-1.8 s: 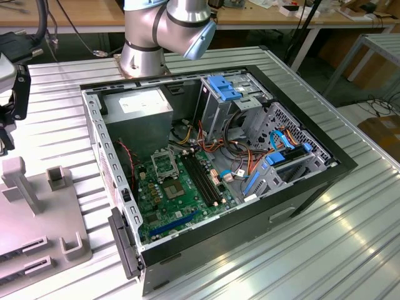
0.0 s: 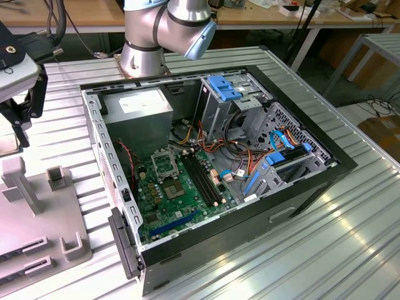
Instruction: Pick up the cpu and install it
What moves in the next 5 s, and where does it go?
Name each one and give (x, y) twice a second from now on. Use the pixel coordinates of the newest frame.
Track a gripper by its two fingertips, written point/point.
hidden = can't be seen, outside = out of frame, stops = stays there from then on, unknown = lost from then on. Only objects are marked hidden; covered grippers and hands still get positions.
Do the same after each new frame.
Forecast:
silver square CPU: (4, 146) (6, 145) (8, 145) (10, 145) (12, 145) (14, 145) (16, 144) (18, 144) (19, 144) (21, 144) (23, 144)
gripper: (22, 142)/outside (25, 142)/outside (27, 142)/outside (29, 141)/outside (31, 141)/outside (33, 141)/outside (35, 140)/outside (36, 140)/(1, 149) (37, 140)/(3, 148) (38, 140)/(4, 148) (40, 140)/(6, 148)

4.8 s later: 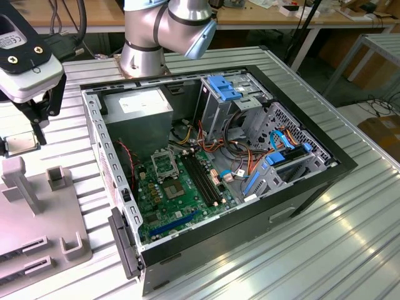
silver square CPU: (22, 144) (24, 143) (26, 143) (29, 142) (35, 141) (40, 140) (45, 139) (48, 138) (51, 138) (53, 137) (56, 137)
gripper: (40, 140)/(5, 148) (41, 140)/(6, 148) (42, 139)/(8, 148) (46, 139)/(12, 147) (53, 137)/(20, 145) (58, 136)/(25, 144) (61, 136)/(29, 144) (64, 135)/(32, 143) (66, 135)/(35, 143) (68, 134)/(37, 142) (71, 134)/(39, 142)

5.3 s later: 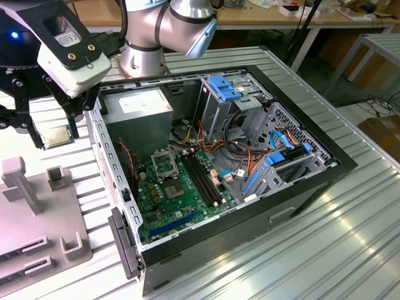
silver square CPU: (57, 137) (60, 136) (63, 135) (65, 135) (66, 135) (67, 135) (69, 135) (71, 134) (77, 133) (83, 132) (88, 132)
gripper: (72, 134)/(41, 142) (75, 133)/(44, 141) (77, 133)/(47, 140) (80, 133)/(49, 140) (81, 132)/(50, 140) (81, 132)/(51, 140) (81, 132)/(51, 140) (84, 132)/(55, 139) (91, 131)/(62, 138) (97, 130)/(69, 138) (101, 130)/(73, 137)

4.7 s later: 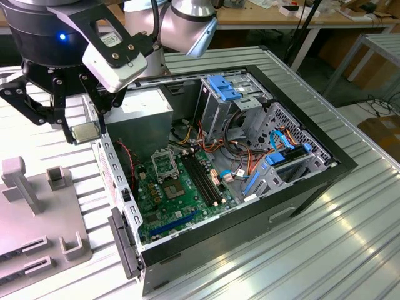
silver square CPU: (86, 132) (89, 131) (93, 131) (97, 131) (102, 130) (108, 129) (111, 128) (114, 128) (117, 127) (121, 126) (126, 125)
gripper: (99, 130)/(71, 137) (103, 130)/(75, 137) (107, 129)/(80, 136) (111, 128)/(84, 135) (116, 127)/(89, 134) (119, 127)/(93, 134) (122, 126)/(96, 133) (125, 126)/(99, 133) (128, 125)/(102, 132) (132, 124)/(107, 131) (137, 123)/(112, 130)

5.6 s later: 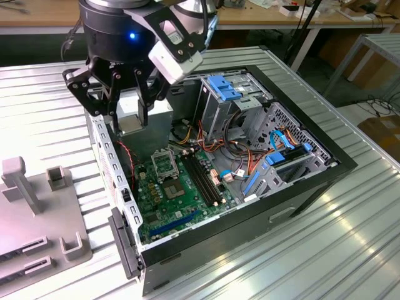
silver square CPU: (131, 124) (135, 124) (140, 123) (147, 121) (156, 119) (164, 118) (172, 117) (175, 117) stops
gripper: (141, 122)/(117, 129) (146, 122)/(122, 128) (150, 121)/(126, 127) (157, 119)/(134, 126) (166, 118)/(144, 124) (176, 116)/(155, 122) (183, 115)/(162, 121) stops

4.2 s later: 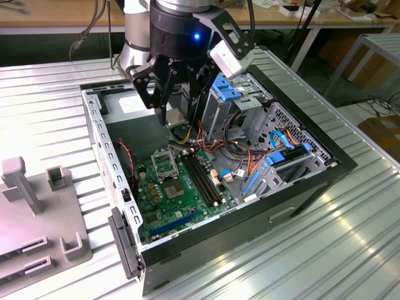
silver square CPU: (175, 118) (175, 118) (175, 119) (175, 119) (175, 121) (175, 122) (175, 124) stops
gripper: (183, 116)/(162, 122) (183, 117)/(162, 122) (183, 117)/(162, 123) (183, 118)/(162, 124) (183, 120)/(163, 125) (183, 121)/(163, 127) (183, 122)/(162, 128) stops

